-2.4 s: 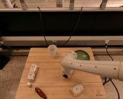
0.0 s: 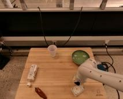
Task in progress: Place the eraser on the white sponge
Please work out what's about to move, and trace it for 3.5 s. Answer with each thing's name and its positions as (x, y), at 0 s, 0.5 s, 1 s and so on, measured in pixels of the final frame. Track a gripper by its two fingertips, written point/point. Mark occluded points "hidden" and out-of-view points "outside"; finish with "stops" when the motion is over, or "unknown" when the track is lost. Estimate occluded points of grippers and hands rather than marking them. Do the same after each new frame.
black eraser: (78, 82) (79, 83) (80, 83) (80, 83) (80, 85) (79, 87) (79, 90) (78, 93)
robot's right gripper: (77, 84)/(76, 84) (78, 84)/(77, 84) (79, 85)/(78, 84) (80, 85)/(78, 84) (80, 85)/(79, 85) (79, 89)/(78, 88) (82, 93)/(72, 91) (85, 95)/(70, 92)

